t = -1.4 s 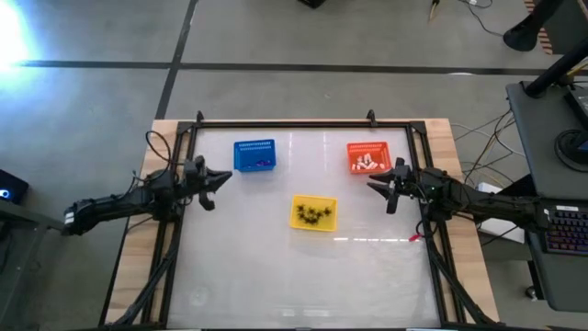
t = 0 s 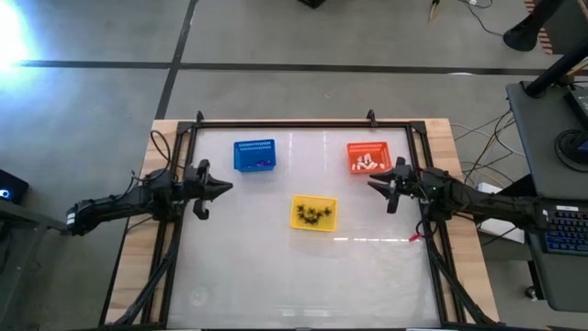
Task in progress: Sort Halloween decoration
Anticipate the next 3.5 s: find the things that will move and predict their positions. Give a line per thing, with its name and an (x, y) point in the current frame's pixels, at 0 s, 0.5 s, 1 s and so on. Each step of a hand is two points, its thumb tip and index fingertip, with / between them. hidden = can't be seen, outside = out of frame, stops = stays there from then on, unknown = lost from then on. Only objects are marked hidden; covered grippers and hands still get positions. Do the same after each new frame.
gloved human hand: outside outside outside outside outside (567, 273)/(539, 263) (557, 262)/(528, 258) (556, 262)/(528, 258)

